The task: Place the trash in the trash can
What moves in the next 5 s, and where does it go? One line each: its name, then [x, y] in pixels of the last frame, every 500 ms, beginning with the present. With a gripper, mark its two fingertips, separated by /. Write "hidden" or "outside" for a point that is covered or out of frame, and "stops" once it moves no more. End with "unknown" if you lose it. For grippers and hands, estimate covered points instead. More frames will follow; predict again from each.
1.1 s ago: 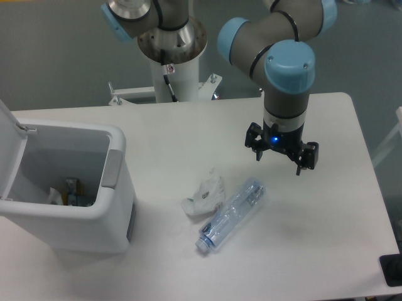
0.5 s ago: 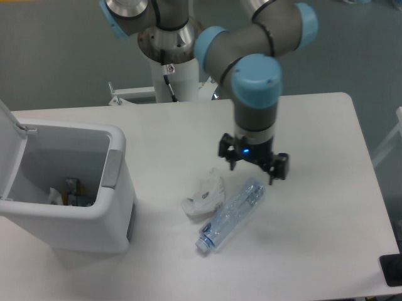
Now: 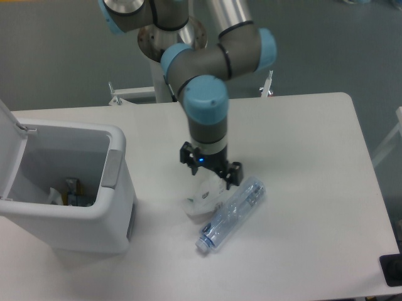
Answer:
crumpled white wrapper: [205, 196] [205, 198] [200, 202] [171, 191] [142, 179] [113, 168] [75, 168] [82, 192] [82, 199] stops
black two-finger gripper: [193, 174]/[228, 189] [188, 185]/[203, 193] [202, 188]/[206, 190] [180, 176]/[183, 177] [157, 163]/[161, 165] [134, 151]/[138, 152] [85, 142]/[92, 147] [93, 144]/[128, 164] [149, 183]/[194, 202] [183, 223]/[226, 237] [181, 235]/[216, 249]

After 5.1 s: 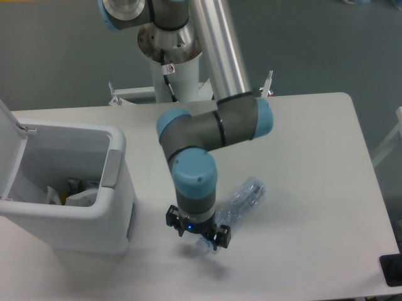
clear plastic bottle: [231, 214] [231, 214] [226, 208] [225, 214] [225, 224] [200, 218] [165, 202] [118, 178] [77, 175] [96, 171] [98, 167]
black two-finger gripper: [180, 236]/[215, 250] [187, 245]/[212, 254] [191, 248]/[207, 254] [193, 254]/[210, 261] [194, 262]/[213, 269] [176, 243]/[201, 251] [150, 214]/[180, 224] [106, 189]/[137, 201] [48, 193]/[84, 207] [38, 184]/[96, 210] [72, 182]/[136, 209]

